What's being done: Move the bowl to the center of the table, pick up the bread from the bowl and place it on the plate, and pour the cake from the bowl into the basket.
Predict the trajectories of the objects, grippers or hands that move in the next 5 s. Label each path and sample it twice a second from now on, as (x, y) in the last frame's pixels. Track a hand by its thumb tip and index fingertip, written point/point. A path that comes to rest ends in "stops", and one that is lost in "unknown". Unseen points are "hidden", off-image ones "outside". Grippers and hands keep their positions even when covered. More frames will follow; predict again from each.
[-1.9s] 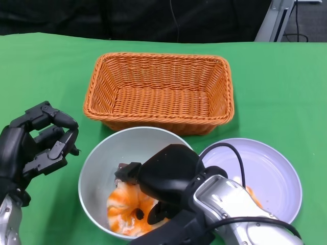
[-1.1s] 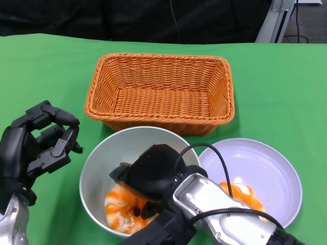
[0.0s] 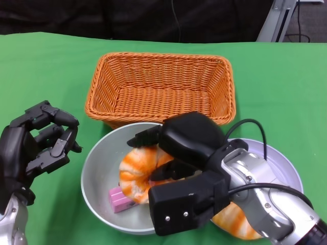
ring-shaped bread: (152, 174) (159, 160) (176, 142) (227, 148) (278, 154) (273, 172) (264, 179) (255, 174) (252, 161) (241, 165) (236, 169)
croissant: (237, 210) (237, 210) (237, 210) (237, 210) (237, 210) (241, 209) (244, 213) stops
left robot hand: (76, 128)/(77, 124) (73, 131)/(75, 127) (74, 131)/(75, 128) (69, 134)/(71, 131) (65, 137)/(66, 134) (67, 138)/(68, 135) (68, 139)/(70, 136) stops
right robot hand: (151, 178)/(128, 143) (158, 163)/(136, 128) (177, 144)/(158, 107) (227, 149)/(217, 114) (277, 154)/(275, 120) (273, 171)/(273, 144) (265, 178)/(266, 149) (258, 177)/(256, 138) (254, 182)/(253, 131) (253, 193)/(252, 134) (247, 185)/(250, 126)

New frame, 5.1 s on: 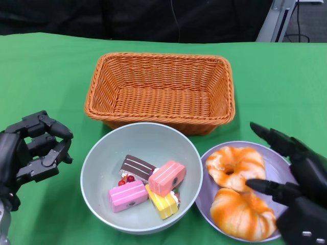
pale blue bowl: (142, 178) (142, 178) (142, 178) (142, 178) (142, 178) (142, 178) (141, 178) (138, 176) (135, 174) (130, 159) (126, 139)
pink cake slice: (128, 195) (128, 195) (128, 195) (128, 195) (128, 195) (128, 195) (128, 195) (129, 194) (130, 194) (129, 181) (127, 165)
chocolate cake slice: (137, 169) (137, 169) (137, 169) (137, 169) (137, 169) (137, 169) (137, 169) (135, 169) (133, 170) (130, 155) (127, 136)
yellow cake slice: (163, 201) (163, 201) (163, 201) (163, 201) (163, 201) (163, 201) (163, 200) (162, 196) (161, 191) (159, 175) (157, 156)
coral cake slice: (167, 178) (167, 178) (167, 178) (167, 178) (167, 178) (167, 178) (166, 177) (164, 174) (161, 172) (160, 155) (159, 134)
left robot hand: (69, 140)/(72, 137) (66, 143)/(69, 140) (80, 176)/(93, 135) (94, 225)/(119, 170) (101, 232)/(124, 211) (106, 234)/(129, 219) (107, 241)/(134, 223) (112, 240)/(135, 220) (116, 233)/(132, 211) (114, 220)/(125, 199) (110, 206)/(118, 185)
right robot hand: (246, 183)/(250, 124) (262, 176)/(262, 124) (269, 177)/(267, 164) (274, 177)/(270, 171) (270, 177)/(266, 171) (269, 180)/(264, 173) (270, 180)/(265, 174) (268, 181)/(264, 174) (265, 183)/(261, 174) (264, 185)/(259, 175) (262, 186)/(257, 176)

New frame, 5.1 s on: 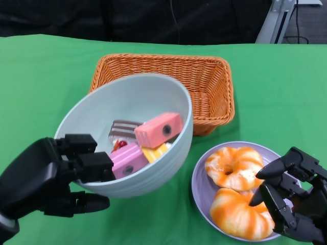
pale blue bowl: (125, 135) (151, 104) (171, 83) (195, 70) (210, 51) (218, 34) (212, 30) (202, 33) (193, 37) (193, 36) (200, 26)
pink cake slice: (127, 162) (145, 140) hidden hidden hidden hidden hidden hidden (146, 108) stops
chocolate cake slice: (126, 133) (149, 107) (157, 95) hidden hidden hidden hidden hidden (171, 93) stops
yellow cake slice: (156, 152) (173, 132) hidden hidden hidden hidden hidden hidden hidden hidden (122, 105)
coral cake slice: (159, 130) (179, 102) (191, 83) (208, 70) hidden hidden hidden hidden (201, 90) stops
left robot hand: (109, 203)/(117, 183) (134, 161)/(141, 131) (156, 126)/(164, 91) (180, 106)/(188, 69) (203, 82)/(200, 40) (214, 49)/(194, 11) (203, 29)/(178, 8) (184, 20)/(164, 22) (169, 13)/(153, 34) (171, 12)/(154, 31) (183, 20)/(165, 12)
right robot hand: (262, 186)/(256, 176) (253, 193)/(248, 185) (247, 202)/(242, 197) (243, 206)/(238, 203) (241, 209)/(237, 205) (240, 212)/(236, 207) stops

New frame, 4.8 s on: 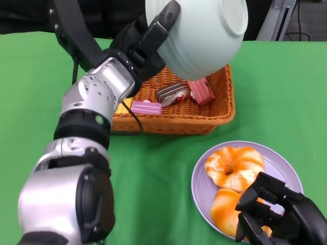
pale blue bowl: (196, 26) (206, 26) (201, 67) (166, 98) (137, 129) (131, 159) (128, 169) (127, 166) (126, 162) (127, 160) (128, 160)
left robot hand: (176, 2)/(156, 18) (193, 46)/(179, 3) (171, 105)/(180, 69) (135, 144)/(146, 122) (106, 181)/(116, 171) (97, 210)/(108, 203) (97, 222)/(112, 209) (102, 224)/(124, 198) (111, 222)/(135, 186) (138, 210)/(143, 172) (153, 206)/(150, 175)
right robot hand: (240, 214)/(236, 209) (240, 214)/(236, 209) (240, 212)/(236, 207) (240, 209)/(236, 204) (241, 206)/(237, 201) (243, 204)/(239, 199) (243, 205)/(240, 199) (242, 206)/(238, 200) (239, 206)/(236, 201) (236, 203)/(232, 197) (227, 204)/(224, 198)

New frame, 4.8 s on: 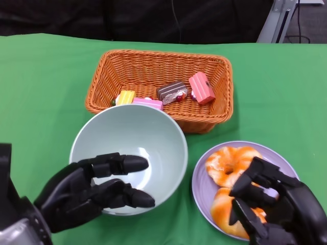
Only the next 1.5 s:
left robot hand: (154, 203)/(148, 163) (152, 211)/(154, 192) (149, 217)/(158, 215) (149, 217)/(157, 216)
right robot hand: (234, 201)/(230, 194) (216, 209)/(213, 203) (201, 216)/(199, 210) (201, 216)/(200, 211)

